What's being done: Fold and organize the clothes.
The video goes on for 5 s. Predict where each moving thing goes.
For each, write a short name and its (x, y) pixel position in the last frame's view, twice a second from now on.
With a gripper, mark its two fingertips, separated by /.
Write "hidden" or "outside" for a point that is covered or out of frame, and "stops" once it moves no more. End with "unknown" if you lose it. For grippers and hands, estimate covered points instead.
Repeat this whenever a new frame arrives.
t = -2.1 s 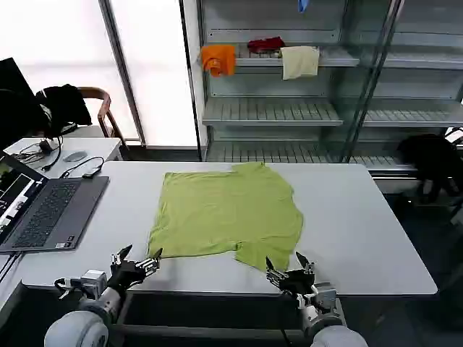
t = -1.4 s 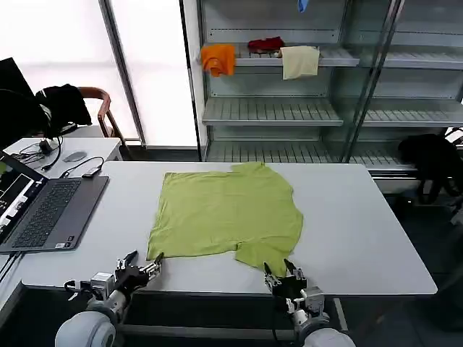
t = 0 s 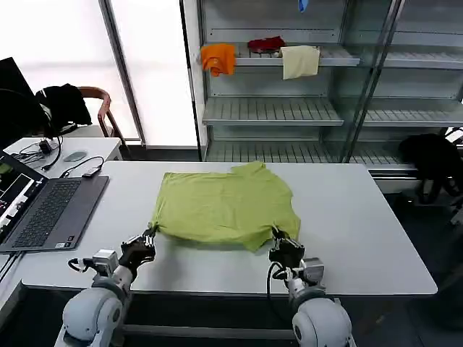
green t-shirt: (228, 206) (228, 201) (227, 199) (227, 199) (227, 199) (227, 199) (228, 199) (225, 205) (220, 216) (218, 226) (215, 236)
robot's left gripper: (156, 227)/(156, 227) (157, 210)/(157, 210) (147, 206)/(170, 207) (146, 205)/(169, 206) (142, 215)/(165, 216) (149, 219)/(160, 220) (154, 223)/(154, 223) (153, 224)/(153, 224) (142, 237)/(142, 237) (132, 256)/(132, 256) (112, 258)/(140, 260)
robot's right gripper: (276, 218)/(276, 218) (268, 197)/(268, 197) (255, 191)/(277, 187) (262, 188)/(284, 184) (277, 204)/(299, 201) (293, 214)/(293, 214) (293, 215)/(293, 215) (291, 219)/(291, 219) (290, 230)/(290, 230) (288, 250)/(288, 250) (280, 252)/(307, 245)

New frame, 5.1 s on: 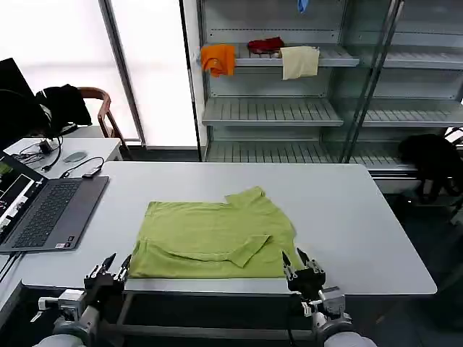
green t-shirt: (215, 238) (215, 238) (215, 238) (215, 238) (215, 238) (215, 237) (214, 236) (212, 236) (211, 243) (211, 249) (212, 251)
robot's left gripper: (109, 256)/(138, 258) (114, 223)/(141, 225) (128, 199)/(151, 202) (135, 203)/(156, 206) (141, 203)/(161, 207) (154, 207)/(154, 207) (155, 204)/(155, 204) (149, 198)/(149, 198) (149, 211)/(149, 211) (143, 228)/(143, 228) (134, 236)/(157, 241)
robot's right gripper: (282, 248)/(309, 241) (267, 207)/(291, 202) (255, 186)/(277, 182) (253, 188)/(273, 184) (256, 190)/(269, 188) (261, 195)/(261, 195) (258, 193)/(258, 193) (251, 185)/(251, 185) (264, 208)/(264, 208) (264, 221)/(264, 221) (260, 231)/(284, 226)

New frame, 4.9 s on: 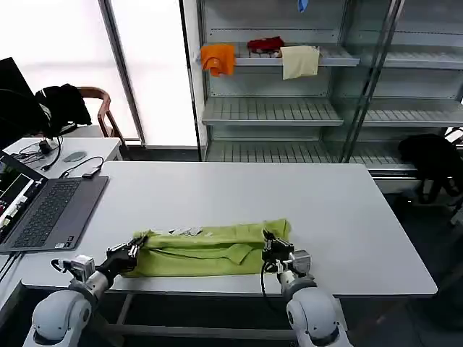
green t-shirt: (212, 251) (212, 251) (213, 251) (214, 251) (209, 249) (196, 245) (182, 241) (181, 240) (198, 244) (203, 245) (207, 246)
robot's left gripper: (134, 235)/(156, 240) (132, 233)/(155, 238) (124, 238)/(148, 240) (127, 244)/(148, 243) (144, 247)/(144, 247) (145, 246)/(145, 246) (107, 228)/(107, 228) (129, 205)/(129, 205) (184, 219)/(184, 219) (211, 229)/(211, 230) (222, 231)/(222, 231)
robot's right gripper: (257, 230)/(281, 225) (274, 227)/(298, 222) (280, 202)/(306, 199) (280, 194)/(307, 190) (281, 191)/(309, 187) (285, 190)/(313, 187) (286, 192)/(313, 190) (294, 196)/(321, 194) (293, 200)/(320, 197) (292, 201)/(319, 199) (290, 203)/(317, 200)

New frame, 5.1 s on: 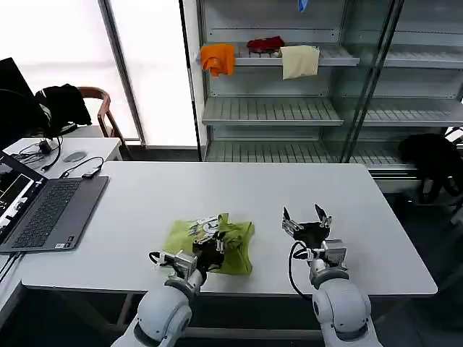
green t-shirt: (208, 246) (208, 246) (208, 247) (208, 247) (208, 247) (209, 247) (209, 247) (204, 245) (151, 232) (94, 209) (112, 211)
robot's left gripper: (221, 230)/(225, 232) (217, 227)/(241, 237) (192, 210)/(216, 218) (152, 215)/(176, 219) (158, 238)/(181, 241) (170, 247)/(179, 248) (176, 247)/(177, 247) (178, 246)/(178, 246) (126, 225)/(126, 225) (73, 189)/(74, 189) (102, 194)/(102, 194)
robot's right gripper: (290, 203)/(317, 201) (288, 205)/(315, 202) (277, 205)/(303, 202) (248, 213)/(272, 206) (246, 214)/(270, 207) (250, 209)/(275, 203) (252, 208)/(277, 201) (256, 205)/(280, 199) (263, 203)/(287, 197) (266, 206)/(290, 201) (271, 212)/(295, 207)

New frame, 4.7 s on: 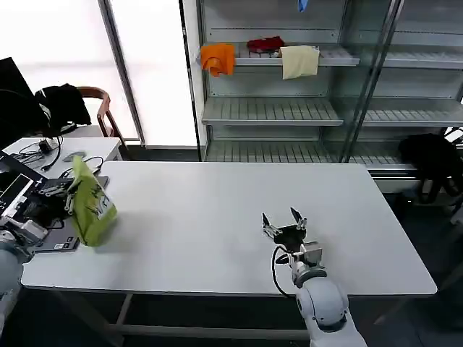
green t-shirt: (91, 206) (130, 215) (148, 228) (161, 233) (161, 233) (161, 233) (161, 233) (163, 233) (180, 224) (212, 219) (231, 216)
robot's left gripper: (74, 182)/(75, 182) (132, 208)/(133, 209) (164, 216)/(176, 228) (190, 226)/(210, 242) (173, 208)/(198, 220) (136, 200)/(163, 207) (126, 200)/(153, 205) (126, 201)/(153, 206) (127, 202)/(154, 207) (130, 205)/(156, 209) (133, 207)/(158, 211)
robot's right gripper: (267, 209)/(292, 204) (271, 213)/(295, 208) (268, 212)/(292, 207) (259, 205)/(283, 200) (225, 209)/(249, 206) (197, 226)/(219, 225) (195, 234)/(195, 234) (193, 234)/(193, 234) (209, 211)/(209, 211) (244, 210)/(244, 210) (263, 207)/(263, 207)

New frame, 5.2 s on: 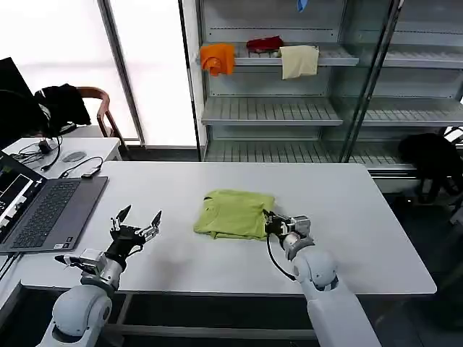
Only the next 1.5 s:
robot's right gripper: (265, 207)/(267, 207) (266, 203)/(287, 197) (286, 195)/(309, 187) (334, 197)/(360, 191)

